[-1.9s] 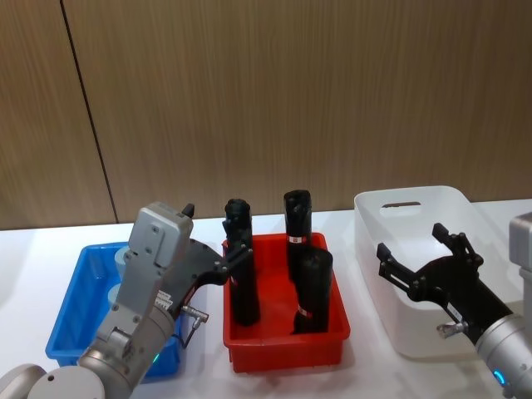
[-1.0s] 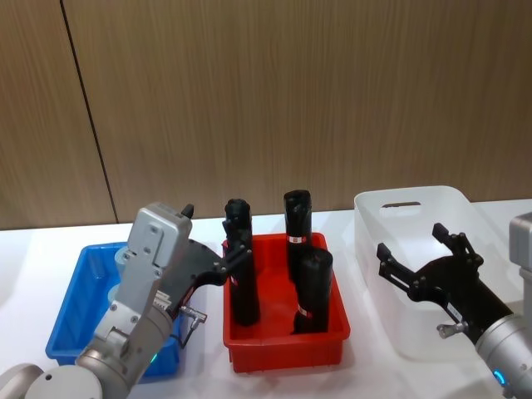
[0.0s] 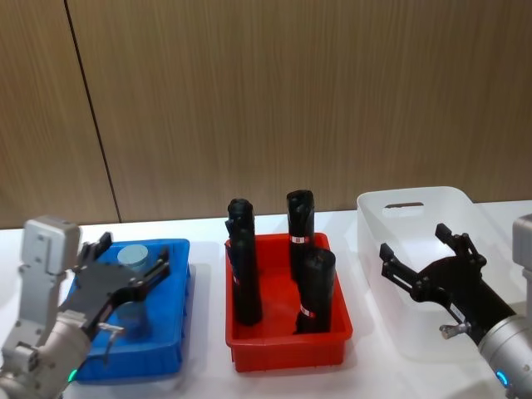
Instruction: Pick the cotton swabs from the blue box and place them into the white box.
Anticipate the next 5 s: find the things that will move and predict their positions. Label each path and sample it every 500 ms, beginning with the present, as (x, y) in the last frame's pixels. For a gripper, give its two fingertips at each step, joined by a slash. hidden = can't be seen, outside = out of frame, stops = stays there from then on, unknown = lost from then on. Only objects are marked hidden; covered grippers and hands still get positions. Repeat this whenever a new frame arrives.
cotton swab jar with blue lid: (129, 311) (129, 311) (129, 311) (129, 311) (129, 311) (129, 311) (129, 311) (129, 309) (128, 300) (136, 279) (157, 257)
robot's left gripper: (105, 244)/(158, 257) (72, 270)/(125, 276) (69, 285)/(120, 288) (81, 294)/(129, 296) (89, 300)/(136, 301) (93, 302)/(140, 303) (100, 301)/(145, 304) (114, 300)/(148, 302) (115, 293)/(145, 295) (122, 264)/(152, 271) (142, 240)/(172, 253)

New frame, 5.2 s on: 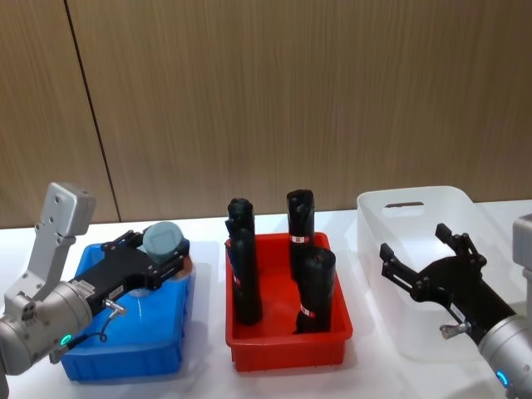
cotton swab jar with blue lid: (168, 251) (199, 253) (229, 270) (245, 293) (247, 296) (249, 300) (250, 303) stops
robot's left gripper: (153, 236)/(182, 251) (186, 234)/(211, 255) (221, 248)/(239, 275) (239, 267)/(252, 298) (242, 274)/(253, 306) stops
robot's right gripper: (382, 245)/(436, 226) (382, 245)/(436, 226) (382, 246)/(436, 226) (382, 246)/(436, 226) (381, 246)/(435, 226) (366, 253)/(417, 225) (345, 277)/(389, 238) (327, 312)/(361, 264) (299, 334)/(326, 281) (267, 346)/(292, 291) (246, 340)/(272, 287)

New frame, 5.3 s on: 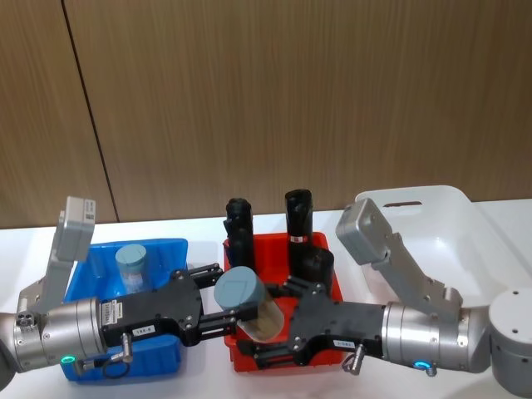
cotton swab jar with blue lid: (249, 304) (244, 305) (240, 304) (241, 300) (251, 296) (287, 283) (342, 254) (395, 222) (420, 217) (437, 245) (454, 274)
robot's right gripper: (238, 342)/(263, 288) (234, 341)/(254, 296) (234, 333)/(250, 298) (236, 326)/(252, 292) (244, 322)/(260, 289) (277, 309)/(294, 278) (333, 274)/(354, 249) (386, 237)/(409, 218) (408, 226)/(432, 209) (411, 228)/(435, 211) (406, 232)/(442, 206)

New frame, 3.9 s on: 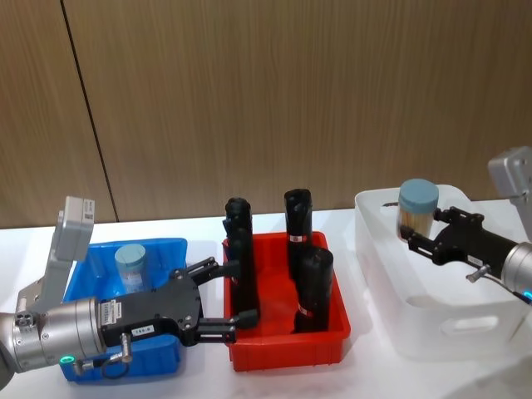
cotton swab jar with blue lid: (416, 211) (433, 240) (450, 268) (467, 297) (467, 297) (467, 297) (467, 297) (467, 297) hidden hidden hidden
robot's left gripper: (239, 270)/(255, 319) (239, 271)/(255, 319) (239, 270)/(255, 319) (239, 271)/(255, 319) (240, 269)/(258, 316) (242, 261)/(269, 304) (240, 253)/(274, 292) (233, 243)/(273, 278) (221, 232)/(267, 264) (207, 221)/(257, 249) (193, 212)/(247, 237)
robot's right gripper: (405, 227)/(429, 210) (411, 227)/(435, 211) (407, 231)/(440, 208) (408, 228)/(444, 202) (405, 228)/(442, 202) (392, 234)/(432, 209) (383, 240)/(427, 215) (380, 244)/(429, 222) (382, 245)/(436, 226) stops

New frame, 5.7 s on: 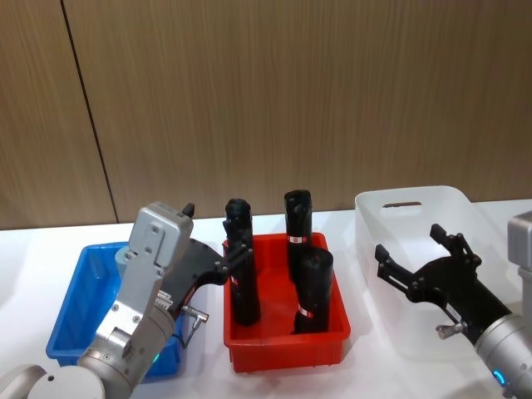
black roll of bags: (313, 293) (313, 293) (313, 293) (313, 293) (313, 293) (313, 293) (313, 293) (321, 274) (335, 242) (348, 210) (378, 178)
robot's right gripper: (380, 247)/(433, 227) (364, 255)/(412, 232) (339, 269)/(382, 243) (319, 283)/(358, 255) (313, 283)/(349, 256) (307, 280)/(343, 254) (300, 276)/(331, 254) (302, 266)/(322, 253) (307, 240)/(327, 227) (332, 192)/(353, 180) (376, 149)/(399, 138)

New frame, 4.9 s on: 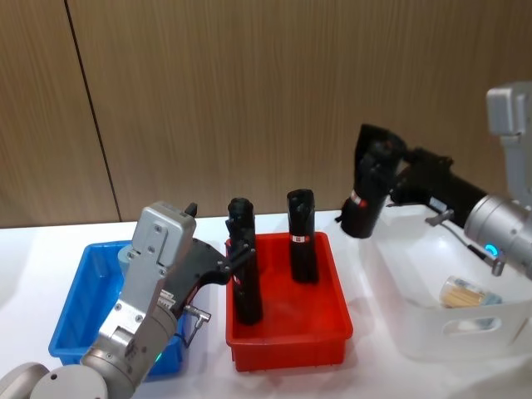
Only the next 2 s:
black roll of bags: (371, 181) (408, 166) (426, 180) (416, 244) (416, 239)
robot's right gripper: (368, 155)/(391, 144) (406, 143)/(430, 133) (422, 157)/(445, 148) (416, 172)/(451, 160) (413, 175)/(457, 161)

